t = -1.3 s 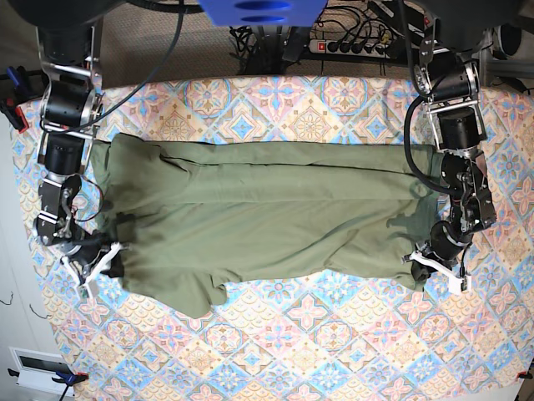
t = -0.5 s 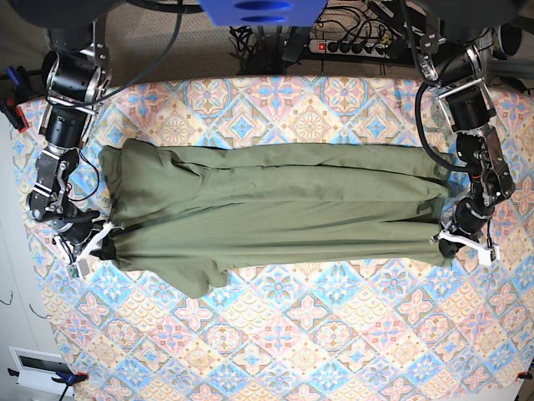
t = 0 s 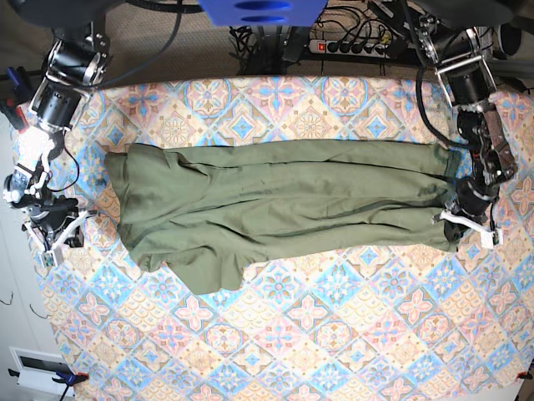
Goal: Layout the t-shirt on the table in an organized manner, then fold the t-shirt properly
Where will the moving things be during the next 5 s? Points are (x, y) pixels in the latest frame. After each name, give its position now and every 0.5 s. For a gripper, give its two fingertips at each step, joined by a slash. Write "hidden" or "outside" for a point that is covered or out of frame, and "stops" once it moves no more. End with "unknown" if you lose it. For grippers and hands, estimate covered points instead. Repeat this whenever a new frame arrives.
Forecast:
olive green t-shirt: (270, 204) (270, 204) (270, 204) (270, 204) (270, 204) (270, 204) (269, 205) (265, 210) (261, 214) stops
robot's left gripper: (448, 230)/(447, 230) (446, 222)/(445, 222) (453, 220)/(439, 225) (448, 218)/(433, 223) (448, 218)/(433, 223) (448, 219)/(433, 224) (450, 227)/(434, 232) (452, 233)/(437, 238) (471, 244)/(457, 252) (425, 270)/(411, 278) (408, 262)/(394, 271)
robot's right gripper: (82, 238)/(82, 238) (104, 249)/(97, 250) (133, 269)/(118, 274) (174, 279)/(160, 285) (159, 266)/(145, 272) (155, 251)/(141, 257) (147, 249)/(146, 250) (123, 275)/(121, 275) (111, 266)/(109, 267) stops

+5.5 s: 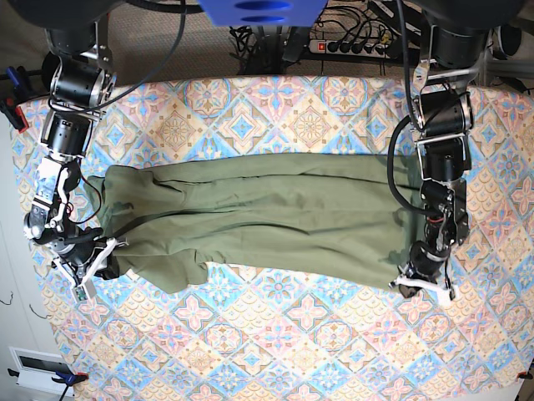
olive green t-shirt: (262, 218) (262, 212) (262, 206) (262, 202) (259, 201) (259, 201) (259, 201) (259, 201) (263, 199) (266, 198) (268, 197)
robot's left gripper: (402, 291)/(402, 291) (422, 277)/(421, 277) (429, 229)/(429, 229) (424, 212)/(424, 212) (424, 212)/(413, 215) (430, 210)/(417, 214) (434, 215)/(421, 219) (433, 218)/(420, 222) (440, 219)/(427, 224) (444, 220)/(432, 225) (444, 220)/(432, 225)
robot's right gripper: (116, 266)/(114, 266) (115, 268)/(113, 269) (117, 248)/(115, 249) (110, 220)/(108, 221) (94, 232)/(78, 236) (155, 257)/(141, 263) (172, 257)/(159, 260) (175, 246)/(162, 249) (169, 241)/(168, 241) (150, 228)/(149, 229) (144, 204)/(142, 205)

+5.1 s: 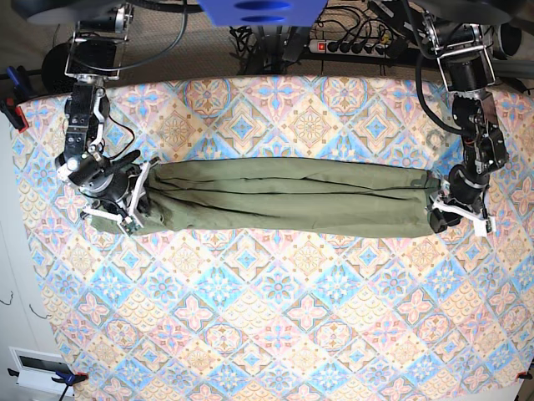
olive green t-shirt: (269, 197) (272, 197) (283, 196) (299, 194) (315, 191) (293, 192) (281, 192) stops
robot's left gripper: (444, 220)/(431, 225) (453, 201)/(434, 207) (427, 197)/(407, 200) (401, 194)/(398, 194) (471, 189)/(468, 189) (421, 190)/(417, 190) (374, 186)/(371, 186) (359, 198)/(342, 192) (406, 199)/(387, 195) (409, 187)/(391, 185) (407, 187)/(389, 184)
robot's right gripper: (140, 192)/(134, 196) (125, 201)/(108, 209) (132, 200)/(116, 208) (130, 203)/(114, 211) (142, 195)/(126, 204) (142, 197)/(126, 205) (141, 200)/(125, 209) (143, 193)/(126, 202) (143, 190)/(127, 199) (156, 187)/(137, 192) (175, 198)/(153, 201)

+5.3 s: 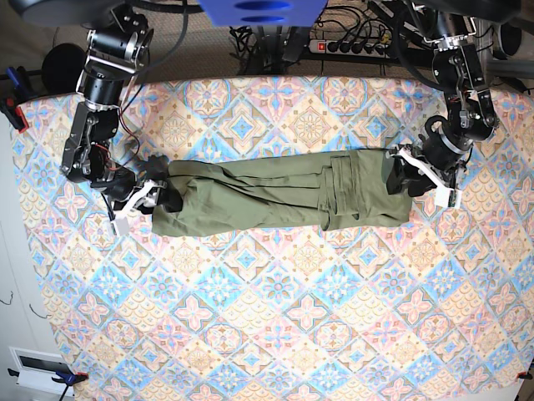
olive green t-shirt: (282, 192) (277, 193) (248, 202) (245, 210) (282, 207) (290, 209) (298, 203) (302, 195) stops
robot's left gripper: (407, 187)/(389, 184) (408, 188)/(390, 185) (404, 187)/(386, 185) (380, 191)/(364, 190) (365, 193)/(348, 193) (348, 193)/(331, 191) (366, 184)/(351, 185) (388, 178)/(373, 176) (373, 178)/(360, 178) (358, 172)/(339, 177) (369, 169)/(354, 179)
robot's right gripper: (180, 197)/(160, 198) (183, 192)/(180, 193) (134, 204)/(131, 205) (169, 214)/(166, 215) (269, 222)/(266, 224) (315, 181)/(313, 185) (319, 213)/(305, 236) (305, 212)/(293, 229) (296, 237)/(284, 253) (284, 237)/(271, 253) (284, 238)/(272, 254)

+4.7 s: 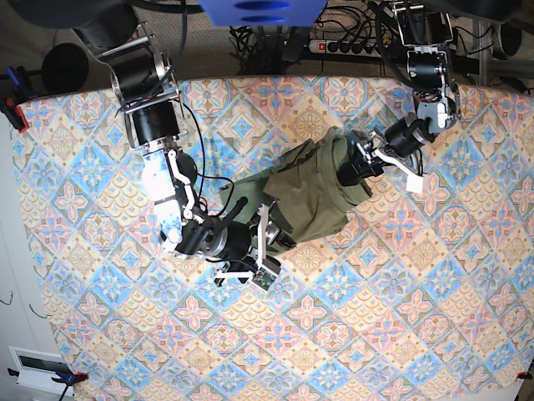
olive green t-shirt: (300, 195) (297, 196) (291, 211) (284, 219) (282, 216) (286, 214) (273, 224) (288, 229) (296, 224) (310, 222) (324, 221)
robot's left gripper: (358, 169)/(340, 176) (354, 181)/(339, 193) (336, 189)/(335, 190) (293, 223)/(292, 223) (333, 214)/(330, 215) (336, 207)/(328, 209) (293, 234)/(292, 235) (320, 235)/(319, 236) (331, 217)/(330, 218) (335, 213)/(334, 214) (349, 208)/(348, 209)
robot's right gripper: (285, 238)/(272, 254) (284, 238)/(272, 254) (279, 238)/(267, 254) (215, 261)/(200, 273) (207, 263)/(191, 275) (206, 262)/(191, 274) (206, 263)/(190, 275) (208, 267)/(193, 279) (244, 244)/(231, 257) (272, 247)/(267, 252) (271, 230)/(268, 233)

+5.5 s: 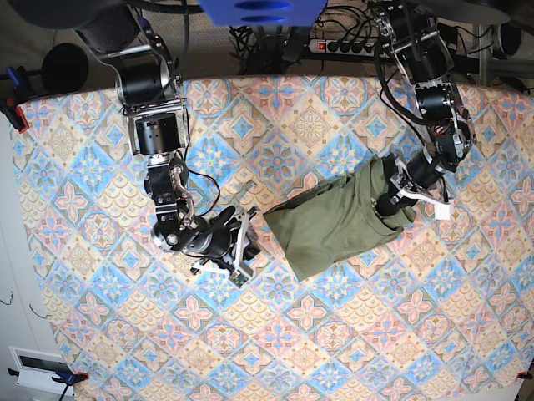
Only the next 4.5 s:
olive green t-shirt: (338, 219) (338, 220) (335, 221) (335, 221) (335, 221) (335, 221) (335, 220) (329, 225) (319, 233) (306, 239)
robot's left gripper: (377, 206)/(376, 208) (377, 208)/(365, 217) (415, 216)/(406, 227) (352, 207)/(345, 208) (357, 203)/(352, 206) (361, 199)/(355, 201) (365, 171)/(365, 171) (362, 171)/(362, 171) (371, 211)/(370, 211) (348, 236)/(347, 236)
robot's right gripper: (253, 243)/(250, 246) (273, 220)/(270, 224) (275, 215)/(273, 218) (279, 228)/(276, 232) (277, 239)/(274, 243) (303, 246)/(300, 250) (320, 263)/(319, 265) (312, 236)/(311, 238) (282, 221)/(281, 223) (271, 252)/(269, 254)

